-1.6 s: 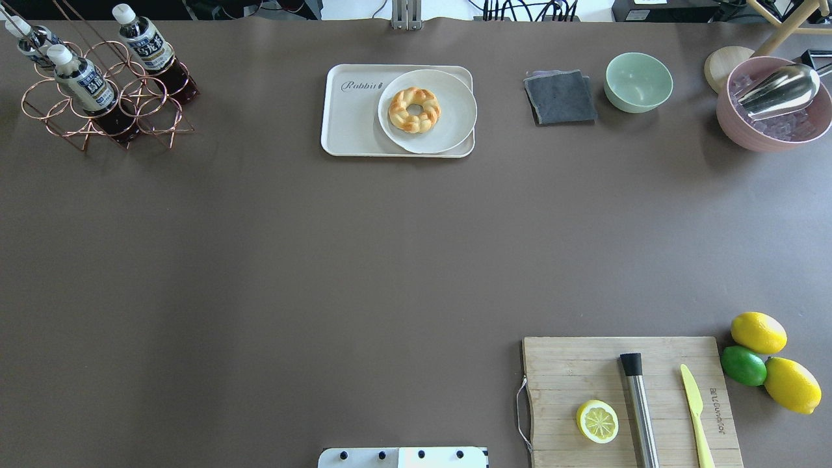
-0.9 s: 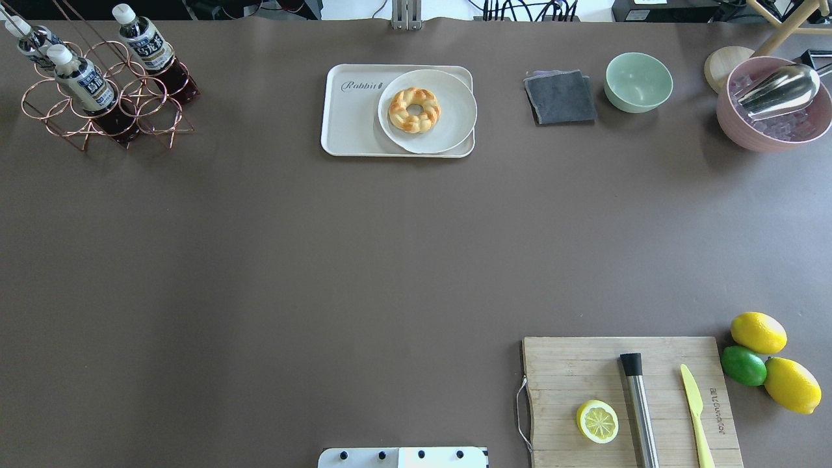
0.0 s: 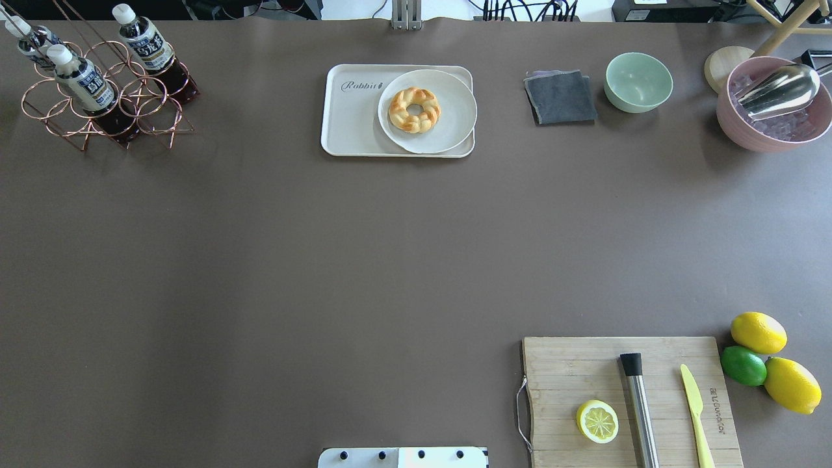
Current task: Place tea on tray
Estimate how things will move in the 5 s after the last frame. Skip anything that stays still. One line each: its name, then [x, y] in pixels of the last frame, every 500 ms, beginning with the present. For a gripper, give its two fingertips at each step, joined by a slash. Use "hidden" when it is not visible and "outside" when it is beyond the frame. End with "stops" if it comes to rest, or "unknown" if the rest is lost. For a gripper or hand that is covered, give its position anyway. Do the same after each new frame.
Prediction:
tea bottle with white cap: [96, 96] [96, 96] [96, 96] [96, 96] [96, 96] [96, 96] [96, 96] [96, 96] [95, 95] [78, 77] [44, 52]
robot's left gripper: outside outside outside outside outside/[26, 43] [25, 30]/[71, 43] [38, 38]/[78, 48] [42, 46]/[78, 53] [54, 49]/[72, 52] [30, 16]/[49, 19] outside

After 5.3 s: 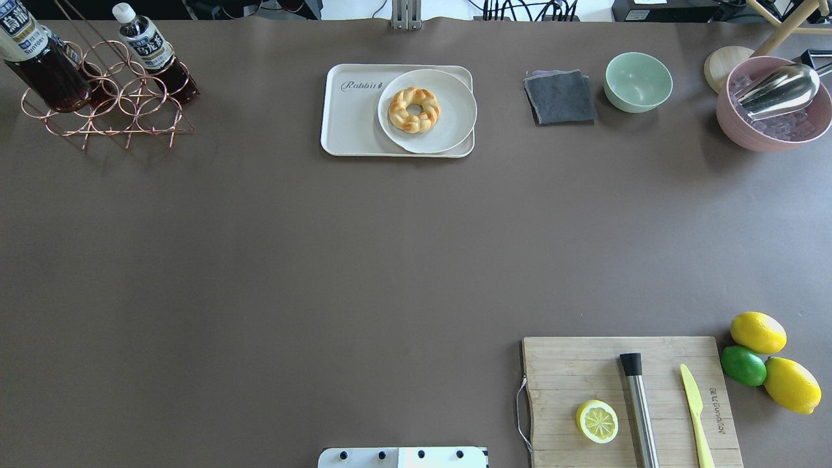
tea bottle with white cap: [34, 55] [154, 108] [319, 186] [390, 251] hidden hidden [400, 270] stops
robot's left gripper: outside [116, 40]/[142, 40] [296, 135]/[319, 135] [370, 198]/[392, 199] [384, 222]/[405, 224] [380, 227]/[404, 228] [368, 224]/[413, 226] [318, 201]/[381, 204] [208, 168]/[272, 177] [149, 141]/[212, 154] [150, 139]/[212, 152]
robot's right gripper: outside outside outside outside outside outside outside [748, 135]/[797, 133] [532, 169]/[589, 178] [407, 238]/[467, 248] [380, 257]/[433, 263]

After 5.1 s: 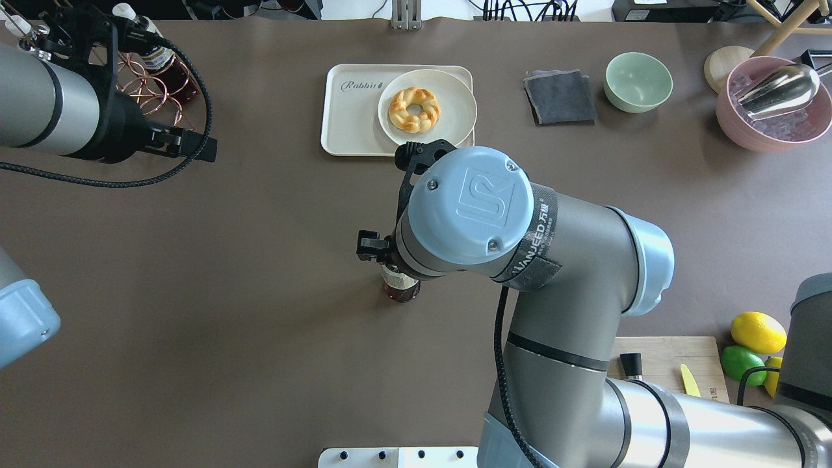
tea bottle with white cap: [400, 270] [400, 270] [393, 263] hidden hidden hidden hidden hidden [350, 88] stops
robot's left gripper: [148, 140]/[210, 154] [143, 143]/[205, 156] [140, 146]/[202, 158] [110, 162]/[170, 174] [9, 144]/[65, 155] outside outside outside outside outside outside
robot's right gripper: [379, 259]/[429, 265] [378, 256]/[419, 260] [376, 250]/[405, 253] [364, 203]/[387, 206] [319, 108]/[342, 110] [307, 49]/[328, 51] [327, 37]/[347, 39] [335, 51]/[354, 53] [310, 44]/[355, 49] [319, 35]/[374, 39] [405, 43]/[461, 42]

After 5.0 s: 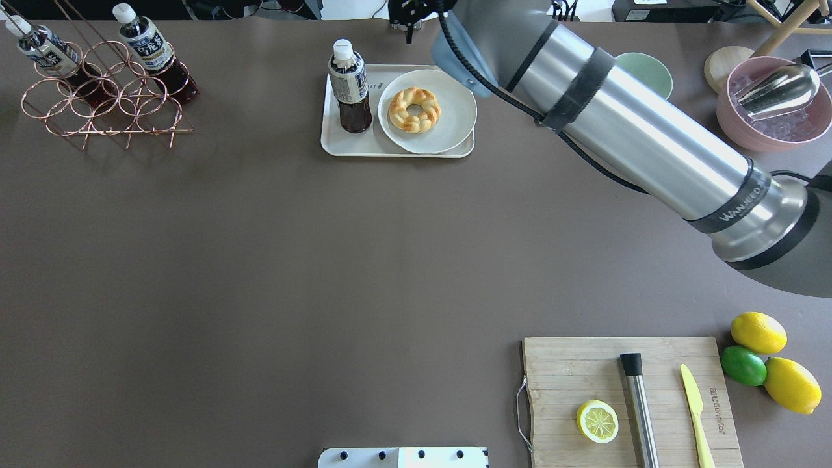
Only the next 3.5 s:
robot's right gripper: [405, 43]/[461, 42] [563, 52]/[612, 45] [743, 93]/[788, 81] outside outside outside outside outside

